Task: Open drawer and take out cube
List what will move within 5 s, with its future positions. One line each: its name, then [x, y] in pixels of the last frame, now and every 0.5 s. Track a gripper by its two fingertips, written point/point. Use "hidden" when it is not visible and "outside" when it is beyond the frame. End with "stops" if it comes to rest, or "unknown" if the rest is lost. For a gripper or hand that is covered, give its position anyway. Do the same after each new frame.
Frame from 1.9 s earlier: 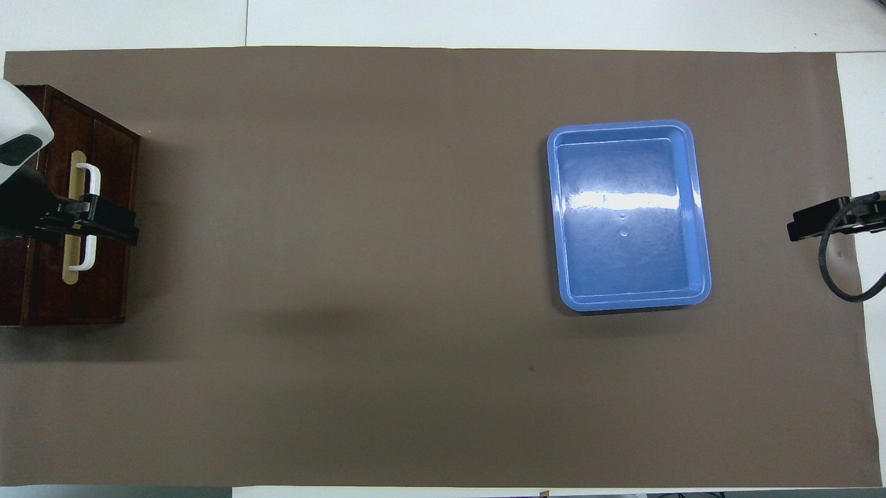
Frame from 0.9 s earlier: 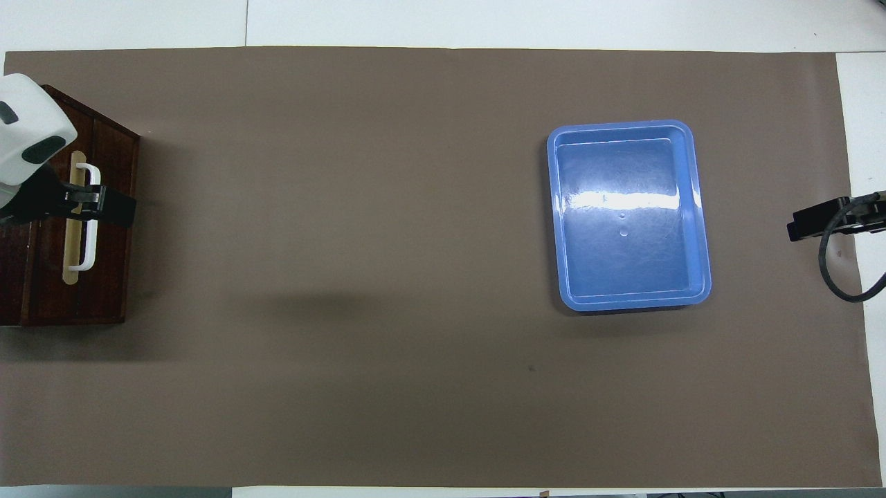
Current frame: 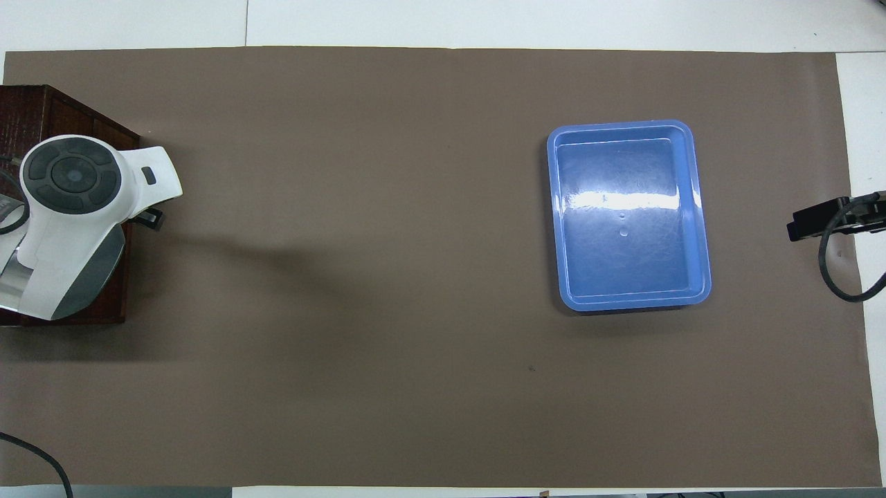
wooden drawer with white handle: [19, 210] [20, 210] [61, 208] [88, 207] [103, 206] stops
robot's left gripper: [137, 214]/[73, 189] [135, 222]/[74, 199] [181, 219]/[122, 201] [237, 213]/[180, 199] [244, 210]/[187, 199] [234, 197]/[173, 188] [164, 148]/[95, 170] [61, 157]/[27, 215] [56, 192]/[48, 252] [56, 189]/[60, 247] [77, 199]/[80, 255]
robot's right gripper: [870, 223]/[795, 231] [870, 227]/[795, 235] [870, 227]/[795, 235] [870, 227]/[795, 235] [870, 227]/[795, 235] [869, 229]/[795, 237] [870, 231]/[795, 238] [876, 232]/[801, 238] [880, 240]/[804, 238] [835, 264]/[764, 246] [834, 266]/[764, 247]

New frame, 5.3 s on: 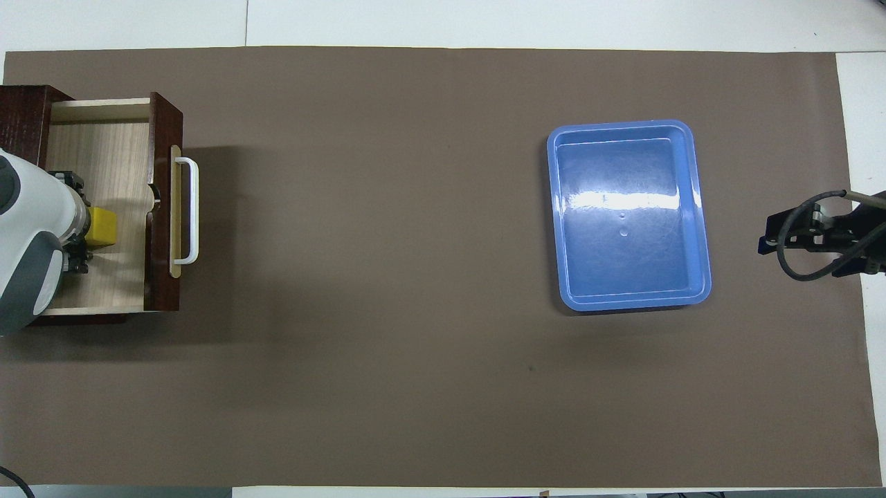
yellow cube: [89, 225] [80, 221] [143, 211] [280, 234] [360, 252] hidden hidden hidden hidden hidden hidden
robot's left gripper: [78, 204]/[81, 253] [67, 211]/[69, 243] [112, 191]/[112, 228] [271, 221]/[275, 259] [359, 237]/[365, 273] [396, 236]/[402, 271] [401, 227]/[407, 262] stops
robot's right gripper: [833, 267]/[764, 246] [833, 267]/[763, 246] [795, 275]/[735, 239] [655, 265]/[618, 211] [559, 266]/[533, 209] [505, 282]/[485, 222] [471, 300]/[452, 243] [456, 293]/[440, 235] [442, 285]/[430, 227] [439, 269]/[427, 209] [426, 271]/[414, 211]

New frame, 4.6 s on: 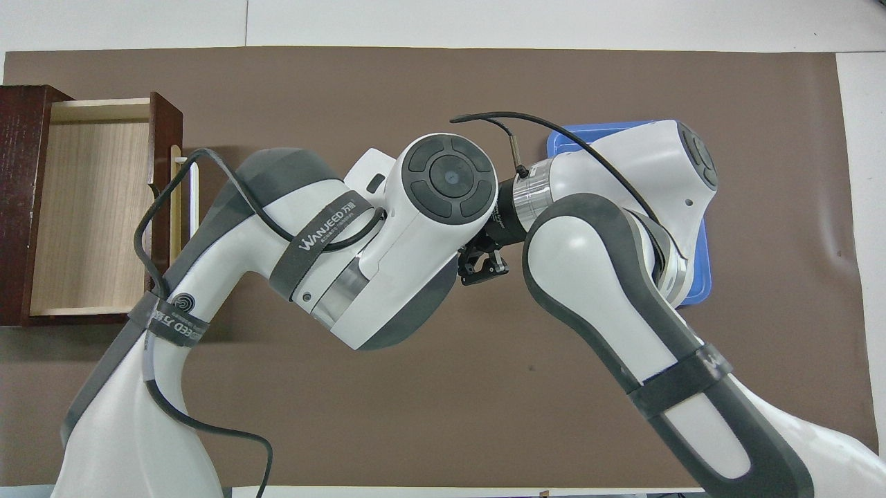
wooden drawer with white handle: [108, 205] [108, 205] [108, 205] [108, 205] [108, 205] [108, 205] [108, 205] [104, 205] [64, 207] [24, 210] [19, 210]
yellow cube: hidden hidden hidden hidden hidden hidden [436, 222] [512, 193] [594, 191] [633, 210] [632, 222]
robot's left gripper: [399, 227]/[406, 261] [399, 227]/[406, 261] [395, 225]/[402, 259] [395, 225]/[402, 259] [396, 226]/[403, 260] [380, 203]/[394, 261] [267, 174]/[280, 229] [168, 154]/[170, 208] [120, 155]/[125, 210] [65, 159]/[75, 214] [66, 153]/[61, 211]
robot's right gripper: [440, 265]/[429, 204] [424, 272]/[412, 213] [427, 270]/[416, 210] [424, 267]/[414, 217] [422, 259]/[415, 225] [423, 258]/[416, 223] [429, 250]/[423, 216] [523, 206]/[518, 171] [597, 214]/[592, 182] [634, 230]/[630, 202] [630, 241]/[626, 213]

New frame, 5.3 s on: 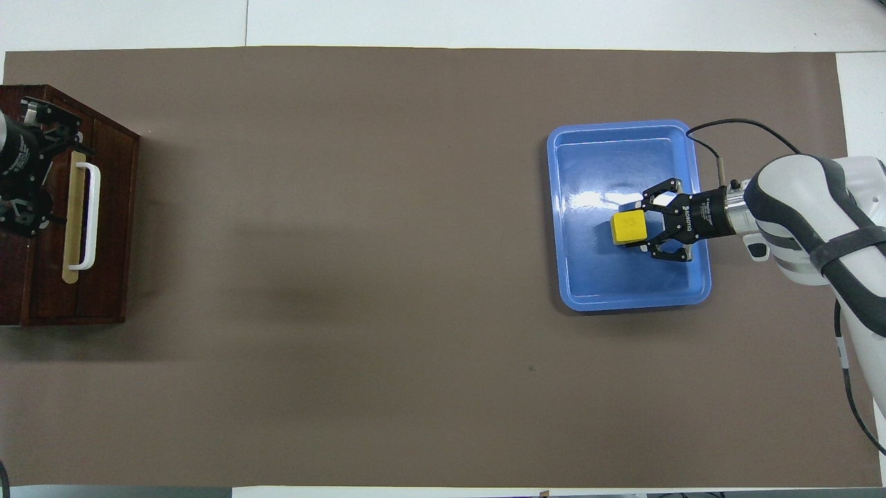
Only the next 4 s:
robot's left gripper: [81, 153]/[56, 216] [97, 193]/[25, 228] [116, 215]/[42, 226] [106, 243]/[30, 242] [116, 249]/[42, 241] [129, 242]/[53, 240] [135, 242]/[60, 241] [127, 241]/[51, 241] [127, 241]/[51, 241]
robot's right gripper: [626, 243]/[622, 215] [625, 245]/[622, 217] [627, 255]/[619, 208] [627, 252]/[617, 205] [649, 226]/[635, 174] [725, 225]/[684, 182] [806, 199]/[736, 200] [835, 239]/[758, 245] [834, 239]/[758, 245]

